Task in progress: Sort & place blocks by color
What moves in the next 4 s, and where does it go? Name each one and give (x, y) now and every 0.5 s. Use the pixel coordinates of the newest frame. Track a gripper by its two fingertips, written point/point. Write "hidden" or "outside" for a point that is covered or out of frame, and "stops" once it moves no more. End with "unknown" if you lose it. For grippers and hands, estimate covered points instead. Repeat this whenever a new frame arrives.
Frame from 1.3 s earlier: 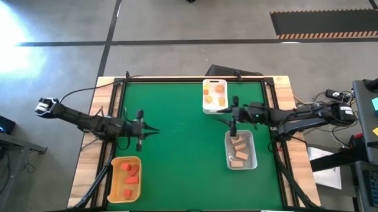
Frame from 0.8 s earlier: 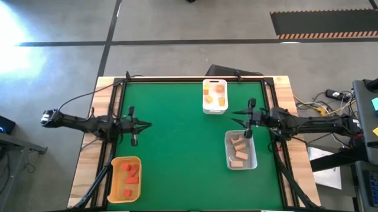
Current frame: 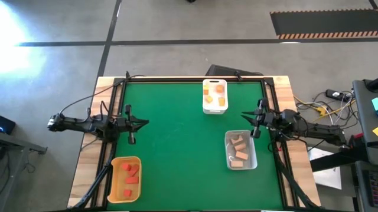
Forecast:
robot's right gripper: (241, 115)/(241, 114) (242, 107)/(242, 106) stops

